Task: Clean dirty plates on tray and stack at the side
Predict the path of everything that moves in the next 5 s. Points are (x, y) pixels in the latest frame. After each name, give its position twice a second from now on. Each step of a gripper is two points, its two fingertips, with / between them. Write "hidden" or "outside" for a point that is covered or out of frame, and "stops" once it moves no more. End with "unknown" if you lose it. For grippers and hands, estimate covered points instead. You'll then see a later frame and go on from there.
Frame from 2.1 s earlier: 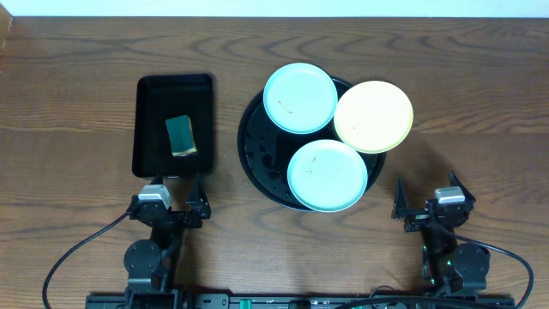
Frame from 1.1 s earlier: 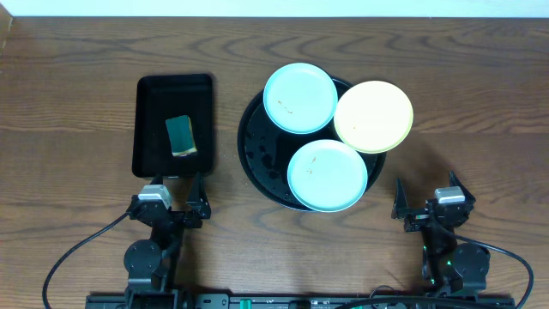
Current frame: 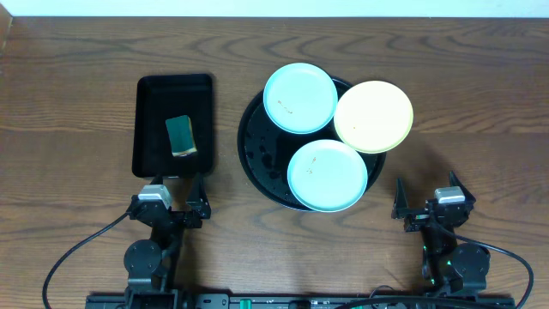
light green plate: (327, 175) (327, 175) (327, 175) (327, 175) (327, 175) (327, 175) (327, 175) (327, 175) (327, 175) (329, 173) (335, 160)
robot's left gripper: (164, 175)/(200, 175) (164, 175)/(200, 175) (163, 175)/(200, 175) (163, 175)/(200, 175) (152, 175)/(191, 173) (120, 134)/(170, 128) (142, 139)/(186, 133) (144, 143)/(187, 137) (144, 145)/(187, 139) (144, 145)/(187, 139) (149, 136)/(177, 133)
robot's right gripper: (398, 178)/(447, 173) (391, 183)/(438, 175) (397, 148)/(445, 138) (373, 146)/(398, 149) (358, 182)/(383, 186) (358, 175)/(384, 182) (358, 188)/(374, 193) (360, 189)/(370, 193) (360, 189)/(369, 193) (363, 189)/(363, 189) (374, 159)/(374, 159)

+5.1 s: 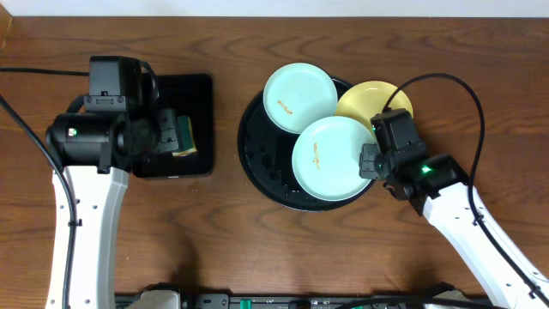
green and yellow sponge: (181, 136) (181, 136) (181, 136) (181, 136) (181, 137) (181, 137) (181, 138) (182, 138) (177, 126) (168, 110) hidden
light green plate: (335, 158) (336, 168) (334, 170) (334, 171) (334, 171) (333, 170) (333, 168) (333, 166) (336, 160) (340, 153) (342, 151)
robot's left gripper: (149, 134)/(176, 131) (159, 132)/(189, 129) (166, 146)/(198, 142) (183, 147)/(185, 147) (165, 145)/(195, 141) (164, 129)/(191, 122) (165, 130)/(191, 124) (169, 137)/(194, 131) (177, 125)/(179, 124) (173, 95)/(175, 95) (166, 76)/(168, 76)
robot's right gripper: (375, 155)/(375, 155) (375, 164)/(375, 164) (374, 162)/(374, 162) (374, 162)/(374, 162) (374, 162)/(374, 162) (374, 161)/(374, 161) (373, 160)/(373, 160) (373, 159)/(373, 159) (377, 152)/(377, 152) (378, 142)/(378, 142) (381, 140)/(381, 140)

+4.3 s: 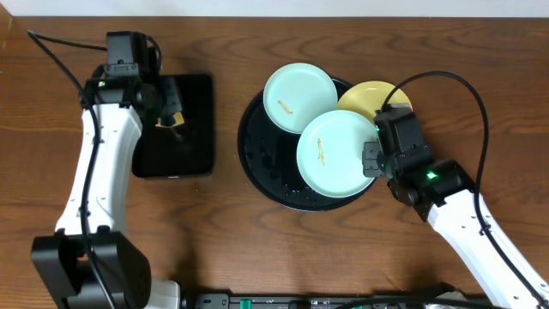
green and yellow sponge: (168, 110) hidden hidden hidden (155, 66) (177, 77) (213, 95) (249, 113) (294, 150) (315, 176) (312, 184)
light green plate: (340, 154) (341, 152) (343, 150) (343, 147) (343, 148) (340, 154) (334, 162) (328, 171) (325, 175) stops
robot's left gripper: (167, 100)/(170, 100) (173, 91)/(176, 90) (158, 79)/(160, 79) (133, 78)/(136, 77) (158, 68)/(161, 68) (164, 77)/(166, 76) (180, 93)/(182, 92) (248, 107)/(250, 107) (300, 148)/(302, 149) (320, 170)/(322, 171) (318, 179)/(319, 180)
robot's right gripper: (379, 147)/(379, 147) (378, 142)/(378, 142) (383, 138)/(383, 138) (383, 136)/(383, 136) (384, 143)/(384, 143) (384, 144)/(384, 144) (383, 146)/(383, 146) (365, 170)/(365, 170) (364, 176)/(364, 176) stops

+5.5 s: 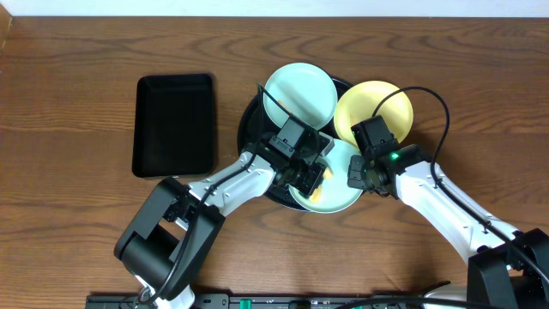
green and yellow sponge: (316, 184) (318, 181) (319, 174) (321, 169) (320, 161) (325, 144) (272, 97) (206, 111) (195, 129) (196, 133) (196, 133)
light green plate: (327, 176) (328, 176) (327, 175) (327, 175) (327, 175) (327, 176) (332, 151) (342, 125) (343, 112) (342, 107) (329, 104)
robot's left gripper: (320, 179)/(322, 180) (323, 177)/(324, 178) (323, 168)/(324, 169) (325, 164)/(326, 165) (324, 152)/(326, 154) (331, 132)/(333, 133) (287, 78)/(289, 80) (193, 109)/(195, 109) (193, 123)/(195, 122) stops
robot's right gripper: (364, 177)/(364, 177) (364, 178)/(364, 178) (365, 178)/(365, 178) (365, 179)/(365, 179) (365, 179)/(365, 179) (365, 179)/(365, 179) (369, 157)/(369, 157) (383, 109)/(383, 109) (373, 110)/(373, 110) (376, 110)/(376, 110) (362, 106)/(362, 106)

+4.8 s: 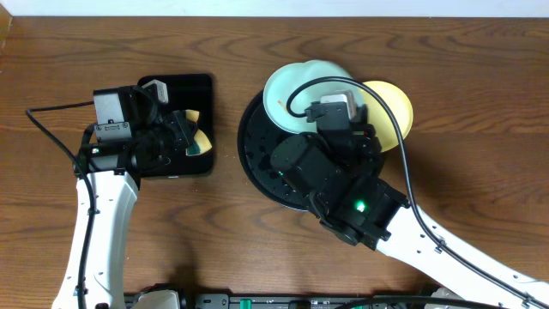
light green plate: (331, 104) (327, 105) (407, 88) (456, 113) (468, 122) (460, 124) stops
yellow plate: (373, 117) (373, 117) (373, 117) (373, 117) (373, 117) (373, 117) (373, 117) (373, 117) (367, 123) (356, 133) (345, 144)
robot's right gripper: (361, 108)/(361, 108) (362, 105)/(362, 105) (455, 91)/(455, 91) (523, 128)/(523, 128) (486, 129)/(503, 140) (417, 90)/(441, 88) (397, 100)/(418, 94) (402, 120)/(415, 117) (411, 119)/(411, 119) (411, 125)/(411, 125) (386, 138)/(386, 138)

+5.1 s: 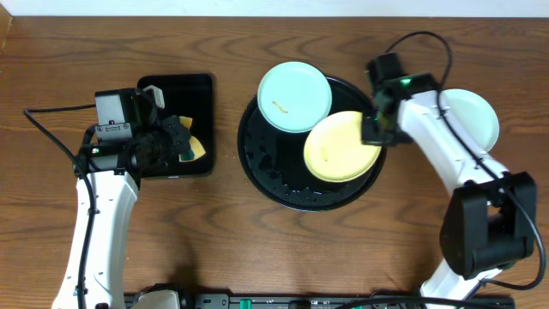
green and yellow sponge: (190, 139) (190, 140) (190, 142) (190, 142) (190, 142) (190, 142) (190, 142) (190, 141) (191, 138) (209, 131) (263, 131)
yellow plate: (343, 146) (346, 153) (349, 160) (351, 163) (353, 162) (352, 162) (360, 143) (365, 128) (362, 129) (349, 145) (353, 157)
robot's left gripper: (186, 133)/(188, 133) (186, 136)/(188, 135) (187, 137)/(189, 136) (187, 137)/(189, 136) (187, 137)/(189, 136) (187, 137)/(189, 136) (187, 137)/(189, 137) (186, 135)/(188, 134) (186, 132)/(188, 132) (200, 125)/(203, 124) (263, 122)/(265, 123)
robot's right gripper: (381, 141)/(381, 141) (382, 163)/(382, 163) (389, 170)/(389, 170) (387, 167)/(391, 167) (388, 163)/(394, 164) (386, 162)/(388, 163) (391, 154)/(391, 154) (409, 130)/(409, 130) (406, 131)/(406, 131) (383, 137)/(383, 137) (395, 156)/(395, 156)

